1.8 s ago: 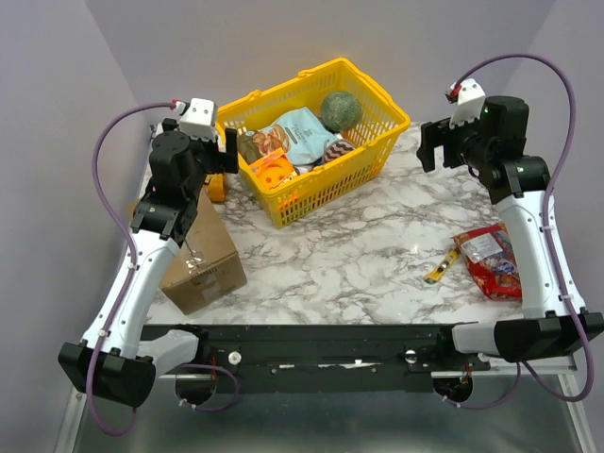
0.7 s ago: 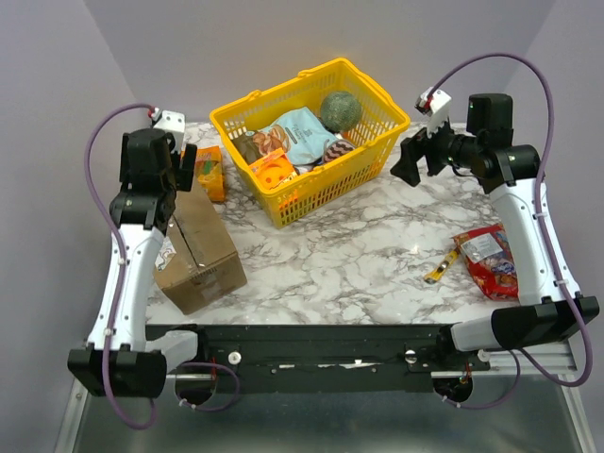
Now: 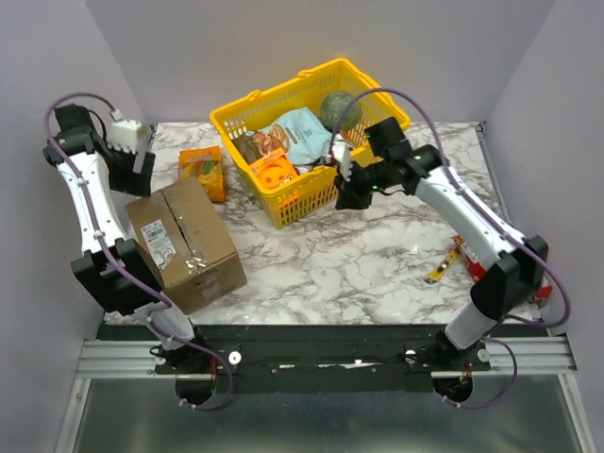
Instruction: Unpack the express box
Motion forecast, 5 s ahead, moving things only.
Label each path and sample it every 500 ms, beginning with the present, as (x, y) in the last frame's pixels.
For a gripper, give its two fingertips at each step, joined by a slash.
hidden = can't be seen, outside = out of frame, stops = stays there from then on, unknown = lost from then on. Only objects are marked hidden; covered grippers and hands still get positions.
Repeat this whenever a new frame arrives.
cardboard box: (187, 244) (190, 249) (197, 255) (198, 256) (198, 256) (226, 247) (247, 240) (254, 237) (266, 236) (290, 234) (302, 234)
yellow plastic basket: (310, 142) (300, 133) stops
robot's left gripper: (117, 184)/(148, 192) (138, 225)/(167, 241) (144, 177)/(175, 192) (138, 202)/(171, 209) (116, 223)/(135, 226) (162, 274)/(162, 274) (222, 258)/(223, 259) (185, 194)/(185, 194) (207, 231)/(207, 231) (234, 234)/(234, 234) (236, 231)/(251, 238)
robot's right gripper: (336, 207)/(337, 204) (283, 178)/(283, 178) (310, 203)/(314, 190) (335, 243)/(339, 229) (307, 210)/(309, 203) (273, 221)/(274, 217) (319, 204)/(320, 201) (336, 218)/(336, 218) (328, 220)/(328, 220) (342, 211)/(342, 211) (397, 211)/(398, 210)

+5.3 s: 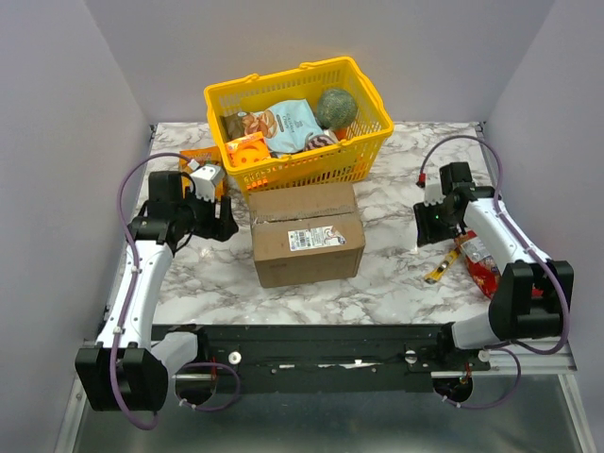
yellow utility knife: (442, 266) (442, 266) (440, 264) (426, 244) (390, 200) (342, 224) (342, 224) (342, 224) (342, 224) (341, 216) (340, 202)
robot's left gripper: (218, 220)/(238, 227) (208, 214)/(230, 220) (206, 213)/(228, 219) (208, 206)/(229, 213) (231, 179)/(249, 191) (233, 182)/(252, 194) (268, 187)/(283, 206) (290, 193)/(301, 215) (287, 193)/(298, 214) (286, 192)/(298, 214) (295, 180)/(307, 206)
robot's right gripper: (418, 244)/(431, 241) (429, 260)/(450, 263) (435, 267)/(449, 270) (429, 245)/(436, 245) (377, 195)/(381, 188) (347, 233)/(347, 211) (366, 193)/(378, 164) (363, 227)/(370, 215) (362, 231)/(367, 223) (363, 232)/(365, 228) (370, 199)/(371, 196)

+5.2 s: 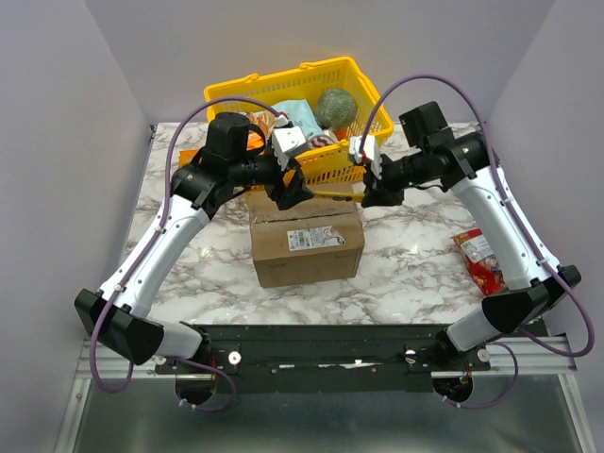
yellow utility knife: (340, 196) (340, 194) (339, 191) (338, 188) (345, 173) (357, 163) (366, 159) (369, 156) (371, 154) (370, 139) (344, 147)
robot's left gripper: (302, 167)/(314, 194) (317, 181)/(322, 203) (323, 189)/(324, 195) (321, 194)/(321, 194) (333, 176)/(333, 176) (347, 175)/(347, 175) (352, 168)/(352, 168) (357, 171)/(357, 171) (358, 169)/(358, 169) (314, 153)/(320, 163) (279, 183)/(279, 183)
robot's right gripper: (363, 203)/(363, 199) (360, 197)/(360, 194) (356, 198)/(357, 195) (378, 151)/(387, 133) (384, 146)/(389, 125) (368, 177)/(368, 157) (359, 178)/(359, 165) (357, 170)/(358, 160) (358, 166)/(358, 161) (368, 133)/(370, 130) (340, 155)/(340, 150)

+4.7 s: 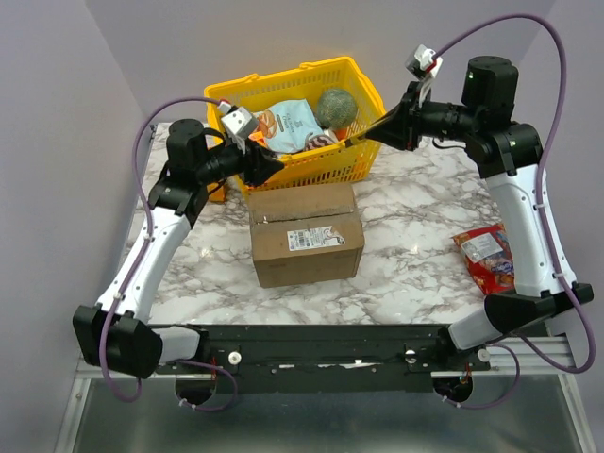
cardboard box: (307, 234) (307, 234) (307, 234) (307, 234) (307, 234) (307, 234) (308, 234) (317, 233) stops
yellow utility knife: (369, 130) (327, 158) (277, 190) (264, 193) (264, 195) (265, 198) (267, 198) (275, 198) (276, 200) (281, 200) (286, 200)
robot's left gripper: (276, 154)/(285, 164) (288, 186)/(288, 186) (299, 193)/(299, 193) (303, 191)/(303, 191) (304, 190)/(304, 190) (304, 188)/(304, 188) (304, 188)/(304, 188) (304, 188)/(304, 188) (313, 190)/(313, 190) (311, 200)/(311, 200) (311, 200)/(311, 200)
robot's right gripper: (366, 132)/(369, 128) (323, 166)/(323, 161) (272, 198)/(271, 193) (259, 201)/(258, 196) (260, 206)/(259, 201) (260, 210)/(259, 206) (263, 208)/(263, 204) (273, 207)/(273, 203) (274, 209)/(274, 204) (279, 207)/(279, 203) (285, 206)/(285, 202)

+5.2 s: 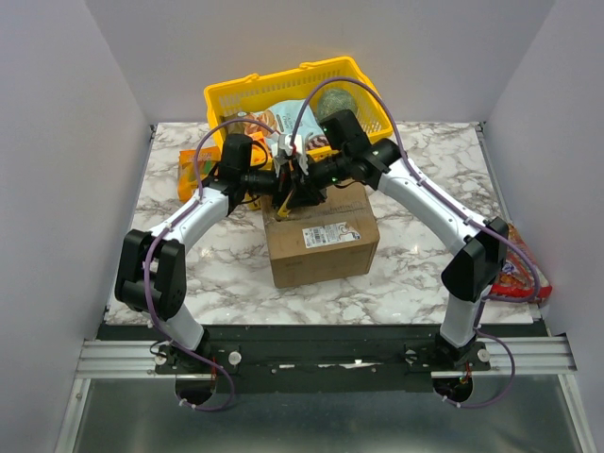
yellow utility knife: (288, 199) (299, 195) (303, 193) (299, 193) (295, 195) (295, 197) (302, 198) (311, 197) (320, 196) (329, 194) (338, 194)
robot's right gripper: (288, 204)/(288, 200) (296, 202)/(296, 197) (301, 201)/(301, 197) (293, 203)/(293, 198) (290, 205)/(291, 201) (292, 206)/(292, 201) (300, 205)/(300, 201) (308, 203)/(309, 199) (319, 202)/(319, 198) (328, 201)/(328, 196) (336, 200)/(337, 196)

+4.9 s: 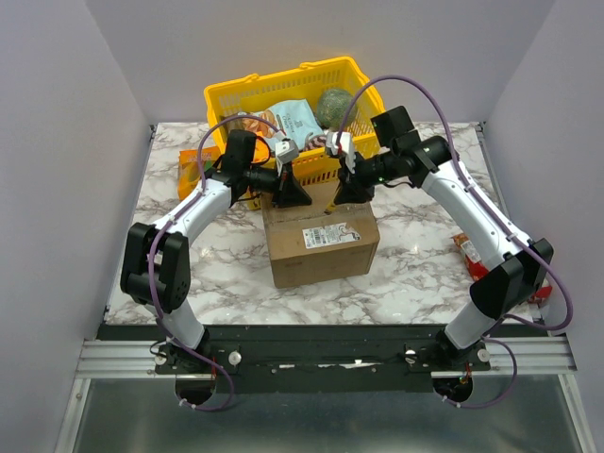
cardboard box: (320, 234) (320, 234) (324, 235) (328, 235) (334, 234) (319, 240) (318, 243) (317, 244) (317, 244) (325, 248) (334, 251)
yellow utility knife: (337, 194) (347, 194) (356, 194) (362, 193) (368, 194) (355, 214) (358, 219) (361, 223) (367, 227) (380, 234) (393, 241)
robot's left gripper: (312, 201)/(312, 201) (312, 201)/(312, 201) (312, 201)/(312, 201) (318, 202)/(318, 202) (326, 242)/(326, 242) (296, 233)/(296, 233) (313, 211)/(314, 213) (313, 208)/(313, 208) stops
robot's right gripper: (336, 200)/(336, 196) (345, 201)/(346, 196) (355, 199)/(356, 195) (363, 200)/(363, 196) (365, 202)/(365, 197) (349, 223)/(349, 218) (350, 224)/(351, 220) (355, 228)/(357, 223) (362, 232)/(364, 228) (371, 236)/(373, 232) (387, 244)/(389, 240)

